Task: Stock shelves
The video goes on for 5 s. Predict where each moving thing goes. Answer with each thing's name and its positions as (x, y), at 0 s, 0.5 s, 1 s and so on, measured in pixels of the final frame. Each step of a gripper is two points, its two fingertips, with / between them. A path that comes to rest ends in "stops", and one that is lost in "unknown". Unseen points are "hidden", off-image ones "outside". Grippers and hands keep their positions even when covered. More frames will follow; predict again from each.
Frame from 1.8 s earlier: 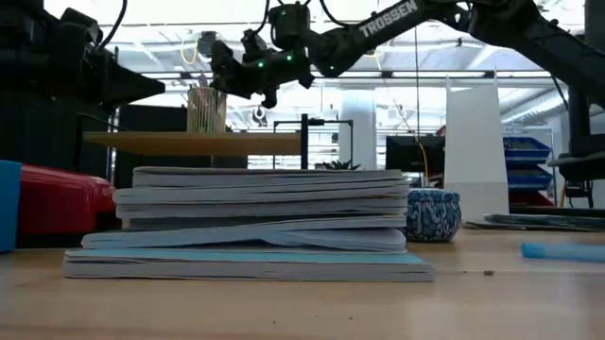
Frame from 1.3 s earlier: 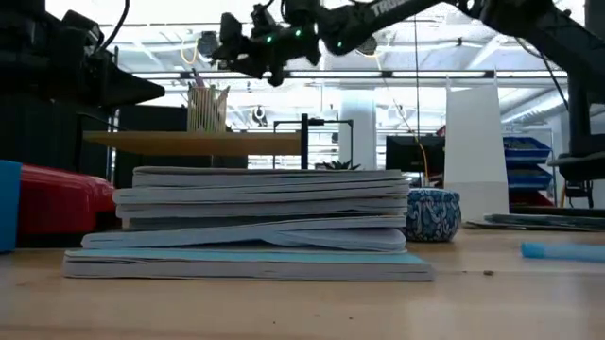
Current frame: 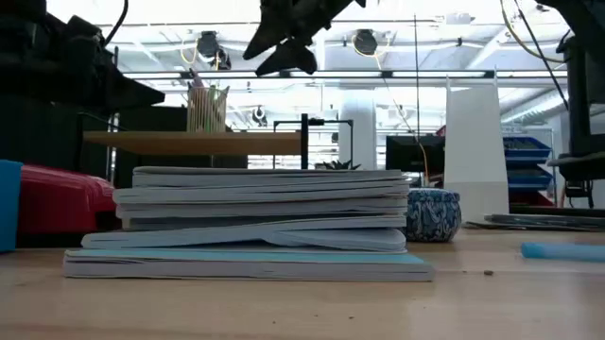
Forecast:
light blue pen: (592, 253) (592, 253) (592, 253) (592, 253) (592, 253) (590, 252) (588, 251) (582, 234) (521, 175) (425, 95) (325, 94)
right gripper: (244, 58)/(256, 74) (252, 52)/(262, 67) (360, 51)/(364, 59) outside outside outside outside outside outside (397, 74)/(402, 78) (334, 49)/(336, 54)

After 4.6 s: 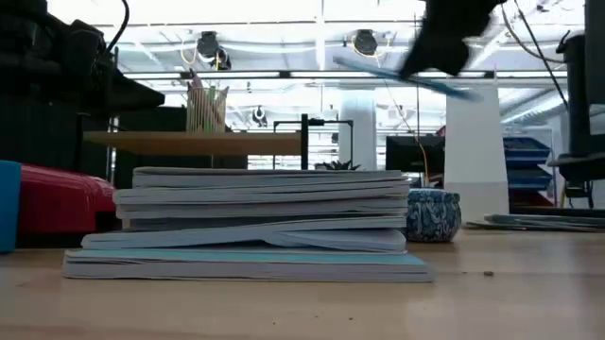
light blue pen: (406, 78) (304, 97) hidden hidden hidden hidden hidden hidden hidden hidden hidden
left gripper: (164, 101)/(164, 96) (164, 101)/(164, 96) (165, 96)/(165, 91) (168, 63)/(168, 58) (214, 61)/(215, 55) (245, 91)/(250, 86) (245, 152)/(252, 148) (263, 168)/(269, 165) (272, 163)/(279, 160) (261, 185)/(272, 183) (268, 190)/(280, 188)
right gripper: (397, 74)/(402, 78) (318, 43)/(320, 48) (315, 46)/(316, 50) (320, 69)/(329, 80) (335, 92)/(346, 104) (349, 109)/(359, 118) (357, 116)/(367, 124) (365, 122)/(372, 129) stops

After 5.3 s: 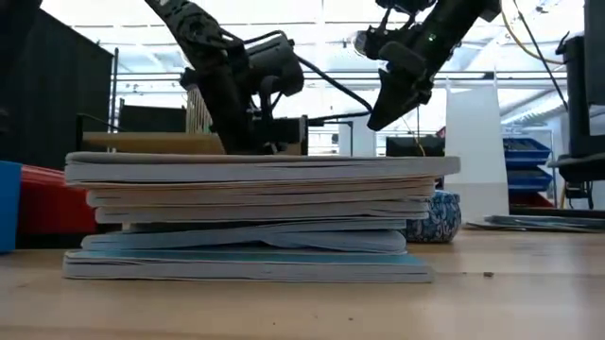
left gripper: (258, 201)/(272, 198) (253, 205)/(268, 203) (253, 207)/(268, 205) (253, 203)/(267, 201) (252, 200)/(266, 198) (246, 200)/(260, 198) (237, 205)/(249, 203) (234, 210)/(244, 208) (239, 208)/(245, 207) (254, 187)/(259, 186) (275, 159)/(280, 157)
right gripper: (368, 126)/(375, 131) (366, 125)/(374, 130) (366, 125)/(374, 130) (364, 123)/(372, 128) (362, 121)/(370, 126) (359, 119)/(368, 125) (356, 117)/(366, 124) stops

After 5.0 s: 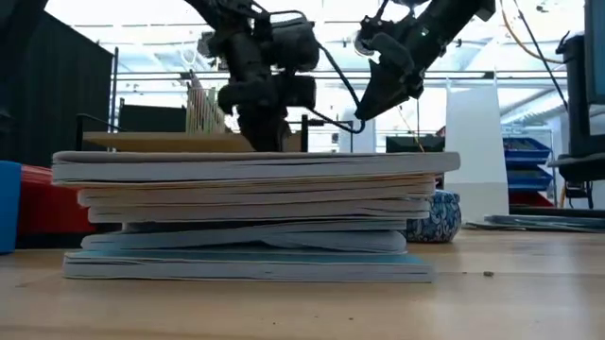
light blue pen: hidden hidden (255, 27) (238, 35) (224, 72) (219, 84) (216, 98) stops
left gripper: (275, 162)/(280, 161) (270, 94)/(274, 91) (264, 26)/(268, 21) (244, 26)/(247, 22) (229, 63)/(233, 60) (227, 72)/(231, 69) (226, 70)/(234, 63) (225, 54)/(237, 47) (233, 33)/(243, 27) (234, 40)/(242, 33) (214, 45)/(218, 40)
right gripper: (354, 114)/(364, 121) (360, 99)/(370, 106) (366, 84)/(375, 90) (368, 84)/(378, 92) (368, 84)/(378, 92) (367, 84)/(377, 91) (367, 84)/(377, 91) (365, 81)/(375, 88) (353, 61)/(362, 73) (355, 40)/(361, 66) (380, 66)/(385, 78)

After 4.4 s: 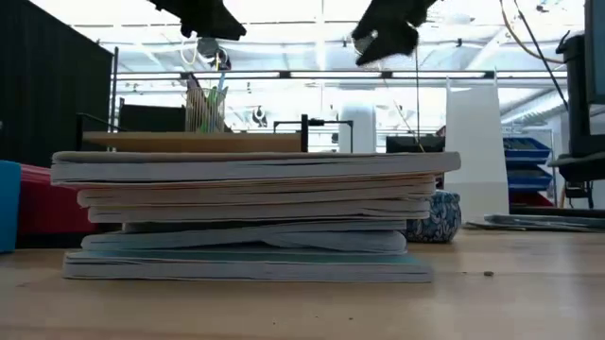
red stapler: (52, 204) (52, 204) (52, 204) (52, 204) (52, 204) (52, 202) (52, 200) (54, 172) (63, 106) (91, 75) (124, 88)
left gripper: (237, 40)/(246, 32) (217, 44)/(222, 39) (183, 53)/(184, 49) (96, 78)/(86, 70) (26, 105)/(7, 95) (25, 142)/(4, 136) (24, 179)/(1, 177) (26, 169)/(0, 165) (37, 103)/(8, 101) (75, 78)/(47, 75) (121, 94)/(96, 89)
right gripper: (352, 36)/(357, 64) (376, 62)/(381, 76) (397, 86)/(402, 90) (406, 104)/(412, 108) (414, 119)/(419, 123) (411, 118)/(417, 121) (409, 117)/(415, 120) (408, 116)/(413, 119) (403, 115)/(409, 119) (396, 115)/(402, 118) (392, 115)/(397, 119)

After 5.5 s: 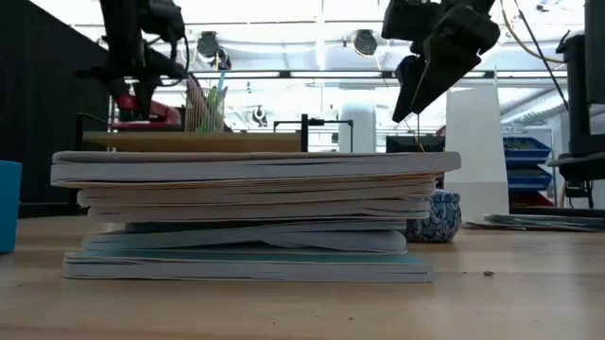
left gripper: (145, 119)/(129, 113) (147, 129)/(130, 125) (150, 129)/(119, 125) (165, 84)/(136, 89) (176, 24)/(159, 45) (209, 3)/(167, 9) outside outside (195, 11)/(189, 13) outside outside
right gripper: (392, 119)/(398, 123) (397, 122)/(403, 126) (397, 123)/(403, 126) (396, 122)/(401, 126) (395, 123)/(401, 126) (394, 123)/(399, 127) (393, 123)/(398, 127) (389, 120)/(394, 124) (395, 123)/(400, 127) (401, 145)/(407, 148) (407, 167)/(414, 170)

